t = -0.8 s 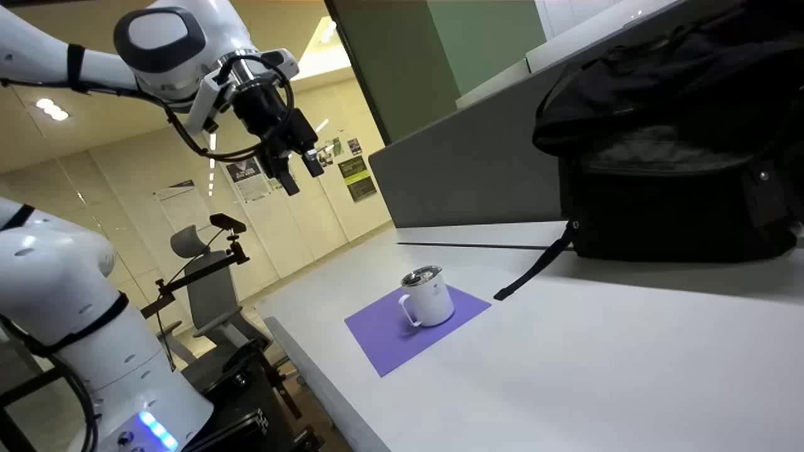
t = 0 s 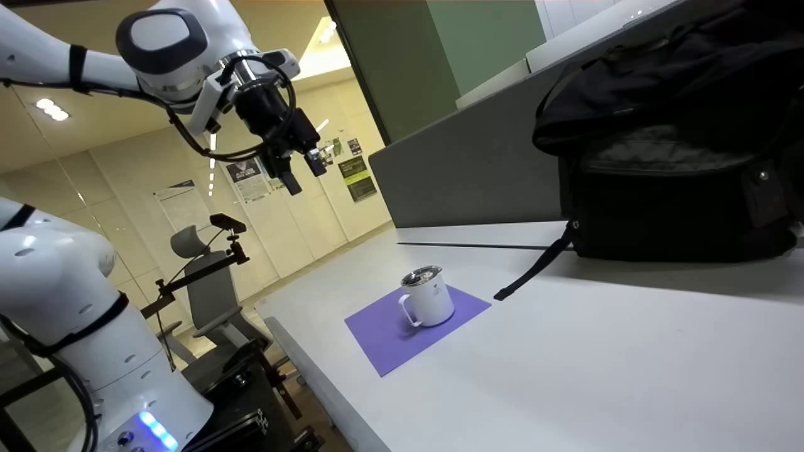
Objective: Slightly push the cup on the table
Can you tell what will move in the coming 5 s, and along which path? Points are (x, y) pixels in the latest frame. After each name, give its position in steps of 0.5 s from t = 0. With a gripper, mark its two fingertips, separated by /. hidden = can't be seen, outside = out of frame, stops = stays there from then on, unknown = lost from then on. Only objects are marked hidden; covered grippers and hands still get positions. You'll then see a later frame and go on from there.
gripper: (323, 175)/(300, 193) (361, 192)/(346, 201) (380, 223)/(379, 224) (400, 247)/(399, 247) (403, 247)/(403, 247) (403, 255)/(402, 255) (407, 268)/(407, 268) (414, 275)/(413, 276) (417, 275)/(417, 275) (422, 272)/(422, 272) (418, 244)/(417, 244)

